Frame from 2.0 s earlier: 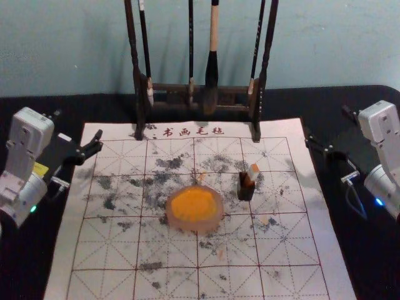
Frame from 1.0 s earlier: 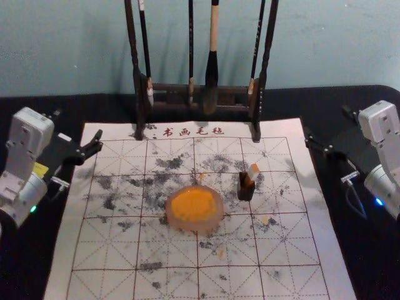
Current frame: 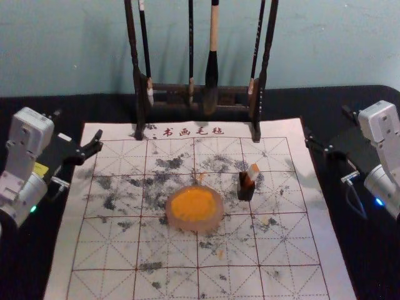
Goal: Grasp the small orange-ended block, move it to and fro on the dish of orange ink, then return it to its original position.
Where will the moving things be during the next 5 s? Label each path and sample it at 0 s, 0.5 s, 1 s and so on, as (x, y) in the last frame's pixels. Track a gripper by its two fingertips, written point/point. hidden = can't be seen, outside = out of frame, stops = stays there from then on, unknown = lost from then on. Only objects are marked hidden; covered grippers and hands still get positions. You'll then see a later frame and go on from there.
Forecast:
small orange ink stick with white band: (251, 176) (251, 176) (251, 176) (251, 176) (251, 176) (251, 176) (251, 176) (251, 176) (251, 175) (252, 172) (253, 154)
robot's right gripper: (307, 127)/(343, 107) (301, 147)/(335, 125) (280, 183)/(310, 159) (255, 180)/(285, 158) (242, 175)/(272, 156) (238, 175)/(268, 157) (240, 174)/(266, 157) (247, 169)/(260, 161) (253, 167)/(257, 164) (254, 164)/(258, 161) (262, 141)/(265, 139)

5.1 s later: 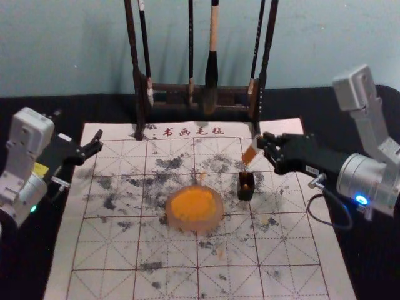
small orange ink stick with white band: (253, 149) (231, 160) (210, 172) (204, 179) (199, 184) (198, 187) (201, 187) (204, 189) (205, 193) (202, 199) (195, 200)
robot's right gripper: (260, 138)/(264, 135) (233, 144)/(236, 140) (213, 162)/(216, 158) (201, 174)/(203, 170) (196, 171)/(198, 167) (197, 177)/(199, 172) (201, 174)/(203, 170) (205, 178)/(207, 174) (207, 182)/(209, 178) (202, 189)/(204, 184) (196, 191)/(197, 187)

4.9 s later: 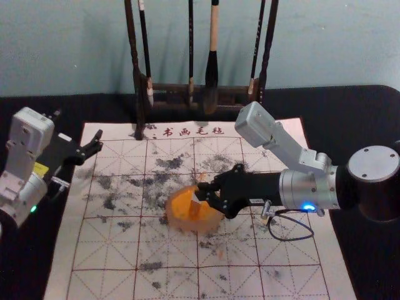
small orange ink stick with white band: (197, 201) (188, 197) (186, 191) (190, 186) (196, 187) (203, 190) (207, 194) (198, 201) (189, 200) (186, 192) (191, 187)
robot's right gripper: (197, 191)/(199, 187) (188, 188)/(190, 184) (185, 181)/(187, 177) (189, 174)/(191, 170) (197, 172)/(199, 168) (205, 176)/(207, 172) (207, 185)/(209, 181) (198, 192)/(199, 188) (187, 190)/(189, 185) (185, 182)/(187, 178) (190, 176)/(193, 172)

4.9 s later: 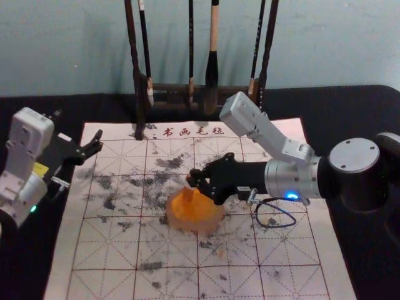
small orange ink stick with white band: (189, 187) (199, 184) (204, 187) (206, 193) (201, 200) (194, 202) (192, 198) (193, 192) (195, 186) (208, 174) (224, 160)
robot's right gripper: (189, 178)/(191, 173) (198, 174)/(200, 169) (204, 175)/(206, 171) (207, 184)/(209, 179) (202, 191)/(204, 187) (193, 193)/(195, 188) (187, 188)/(189, 183) (189, 182)/(191, 178) (194, 176)/(196, 171) (196, 174)/(198, 170) (209, 154)/(211, 150)

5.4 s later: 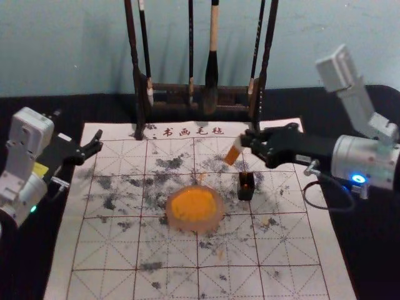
small orange ink stick with white band: (237, 149) (243, 156) (249, 163) (254, 169) (254, 172) (253, 176) (252, 179) stops
robot's right gripper: (243, 136)/(246, 133) (261, 145)/(264, 142) (261, 152)/(264, 150) (259, 155)/(262, 153) (259, 159)/(262, 157) (256, 167)/(260, 164) (254, 170)/(257, 168) (253, 170)/(258, 167) (245, 174)/(262, 162) (241, 178)/(268, 159) (258, 130)/(291, 109)

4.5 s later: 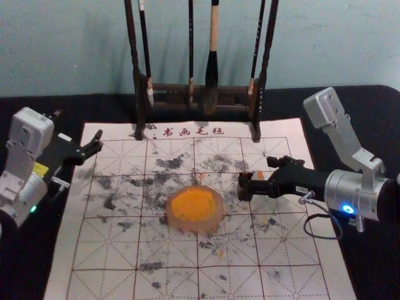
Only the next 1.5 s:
robot's right gripper: (241, 178)/(268, 159) (258, 130)/(291, 109) (279, 151)/(314, 134) (279, 151)/(314, 133)

